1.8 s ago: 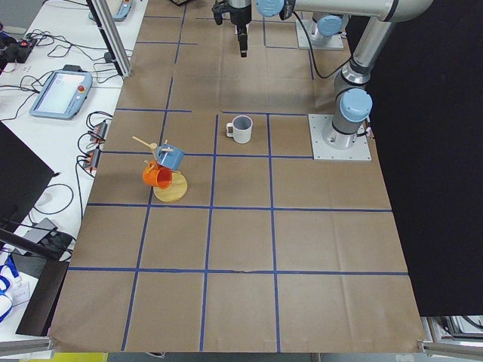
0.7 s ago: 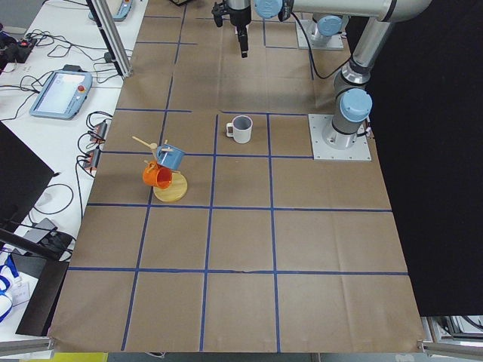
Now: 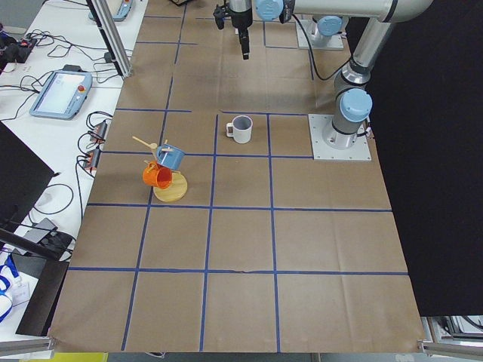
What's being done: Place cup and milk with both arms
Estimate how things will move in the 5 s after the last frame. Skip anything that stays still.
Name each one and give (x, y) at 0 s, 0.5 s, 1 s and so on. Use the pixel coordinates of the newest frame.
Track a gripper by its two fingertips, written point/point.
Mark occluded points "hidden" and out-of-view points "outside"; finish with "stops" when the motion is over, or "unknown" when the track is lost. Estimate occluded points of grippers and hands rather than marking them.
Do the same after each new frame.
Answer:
white mug: (241, 129) (241, 129) (241, 129) (241, 129) (241, 129) (241, 129) (232, 112) (224, 96) (215, 79) (202, 70) (199, 71)
robot's left gripper: (246, 59)/(243, 45) (249, 73)/(248, 58) (247, 106)/(248, 91) (246, 130)/(246, 114) (244, 136)/(244, 120) (244, 140)/(244, 125) (247, 135)/(247, 133) (234, 115)/(234, 115) (217, 84)/(217, 83) (201, 74)/(202, 73) (200, 76)/(200, 76)

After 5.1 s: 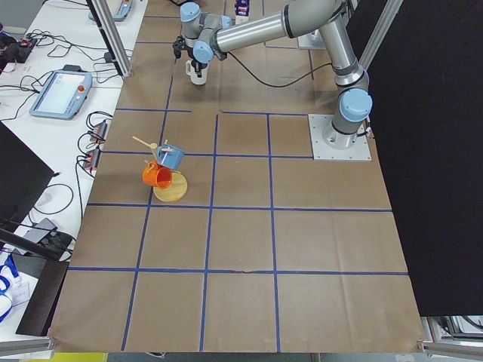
blue and white milk carton: (241, 16) (241, 16) (241, 16) (241, 16) (241, 16) (241, 16) (241, 16) (241, 16) (239, 12) (236, 9) (230, 9)
robot's left gripper: (200, 77)/(200, 76) (201, 77)/(201, 76) (202, 78)/(201, 73) (210, 70)/(208, 57) (233, 66)/(232, 52) (266, 67)/(265, 53) (269, 68)/(266, 53) (265, 70)/(263, 54) stops
robot's right gripper: outside outside outside outside outside outside outside (240, 5)/outside (239, 6)/outside (236, 1)/outside outside

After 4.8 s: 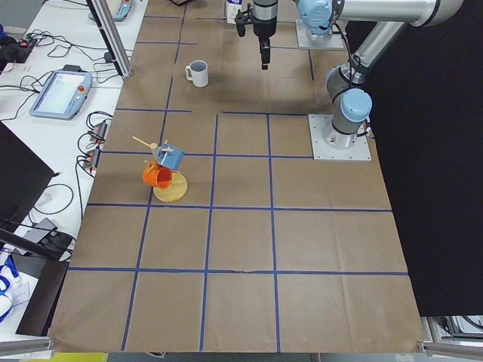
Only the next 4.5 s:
blue and white milk carton: (234, 7) (221, 13) (207, 19) (194, 25) (189, 43) (190, 48) (191, 53) stops
robot's right gripper: outside outside outside (186, 21)/(187, 15) (184, 38)/(185, 32) (186, 46)/(187, 38) (186, 39)/(187, 27) (203, 10)/outside outside outside

